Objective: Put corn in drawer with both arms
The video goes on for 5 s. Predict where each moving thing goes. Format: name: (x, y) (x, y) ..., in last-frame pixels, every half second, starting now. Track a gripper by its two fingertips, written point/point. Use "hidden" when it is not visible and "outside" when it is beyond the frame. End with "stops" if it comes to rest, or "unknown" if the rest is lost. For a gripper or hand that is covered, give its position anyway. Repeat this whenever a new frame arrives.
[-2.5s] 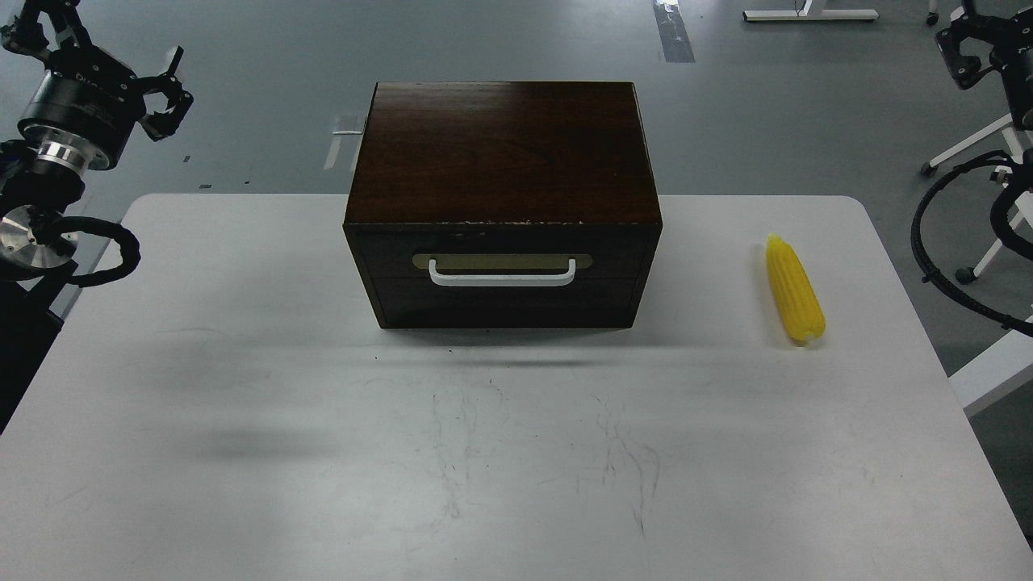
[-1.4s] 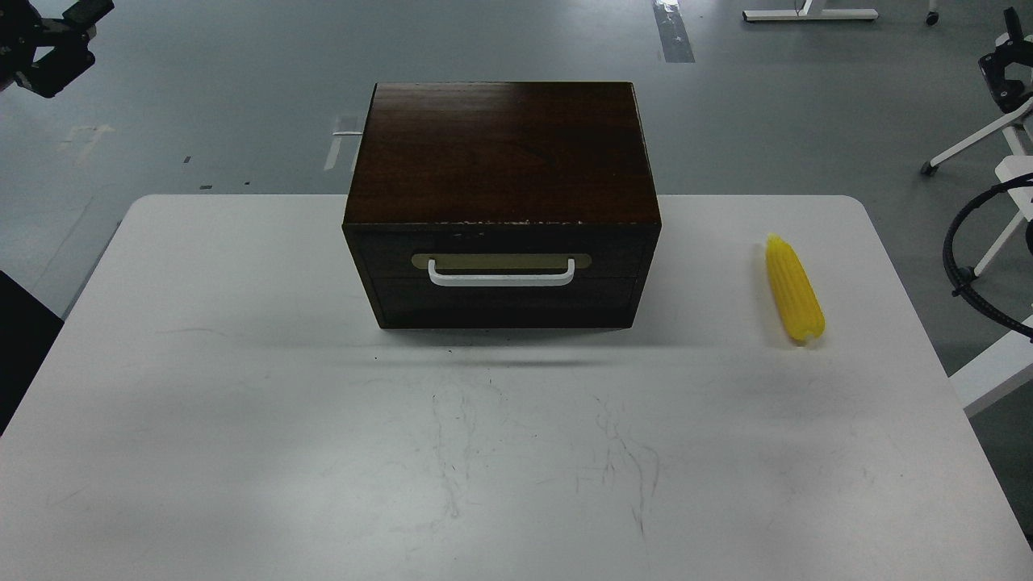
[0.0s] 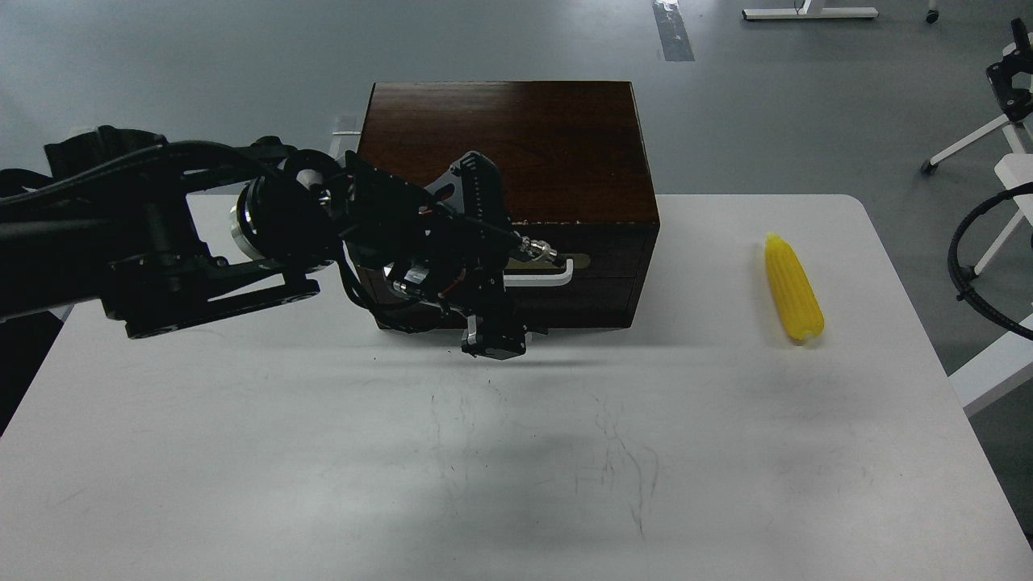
dark wooden drawer with white handle: (502, 263) (502, 263) (502, 263) (503, 267) (503, 270) (504, 275) (504, 284) (504, 290) stops
robot's left gripper: (538, 332)/(530, 262) (522, 336)/(515, 267) (502, 330)/(492, 264) (494, 348)/(486, 283) (513, 365)/(510, 298) (524, 395)/(526, 325) (529, 406)/(533, 335) (533, 421)/(539, 348) (543, 449)/(553, 372) (545, 453)/(556, 373) (647, 242)/(607, 189)
robot's right gripper: outside/(1027, 22) outside outside outside outside outside outside outside outside outside outside

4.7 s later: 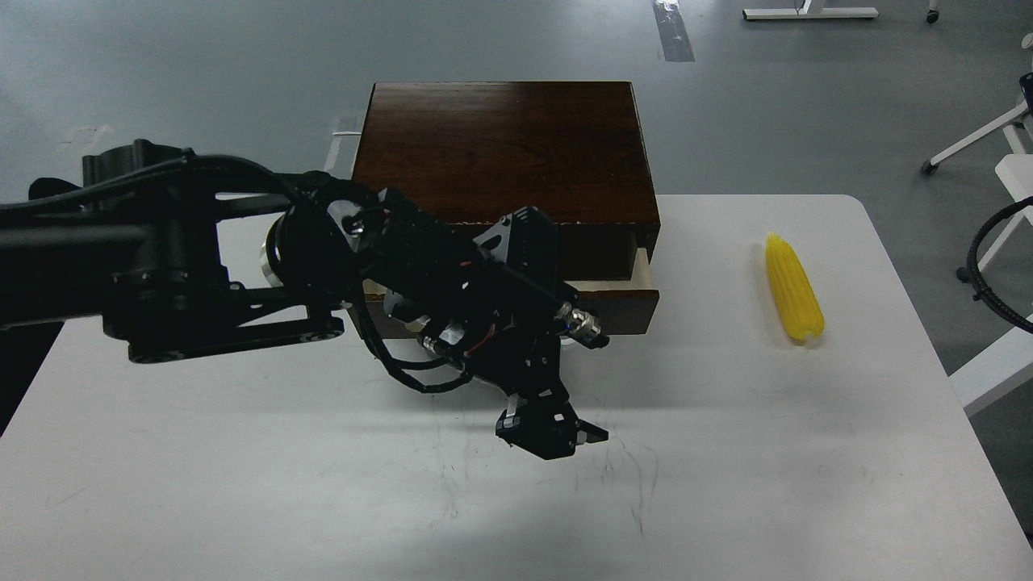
yellow corn cob: (794, 290) (794, 290) (794, 290) (794, 290) (794, 290) (792, 291) (807, 244) (841, 100) (823, 6) hidden (625, 49)
robot's left gripper: (585, 439)/(589, 352) outside/(543, 2) outside outside outside/(179, 6) outside/(173, 1) outside outside outside outside outside
robot's right gripper: outside outside (1007, 22)/(1000, 95) (823, 190)/(878, 207) (786, 240)/(838, 250) (766, 269)/(800, 272) (788, 269)/(788, 269) (829, 62)/(829, 62) outside outside (548, 13)/(548, 13)

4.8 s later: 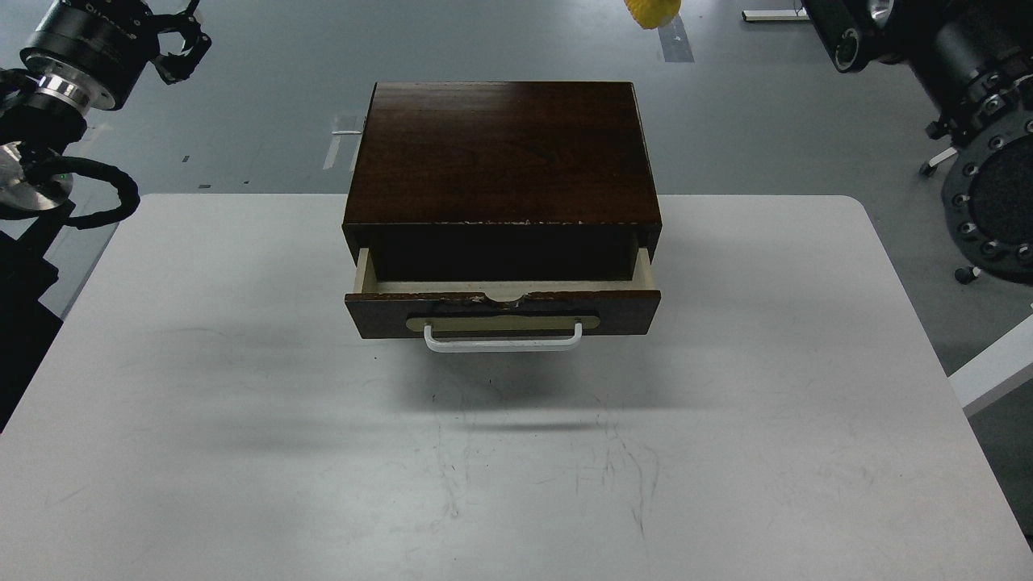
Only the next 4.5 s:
yellow corn cob: (650, 2) (571, 154) (539, 210) (515, 221) (524, 252) (519, 263) (515, 274) stops
robot's left gripper: outside outside outside outside outside/(152, 2) outside/(148, 4) outside/(151, 4) outside outside outside
robot's right gripper: outside (537, 159)/(537, 159) (524, 218)/(524, 218) (472, 241)/(472, 241) (522, 259)/(523, 255) (512, 279)/(524, 225) (498, 297)/(514, 230) (381, 147)/(433, 92) outside outside

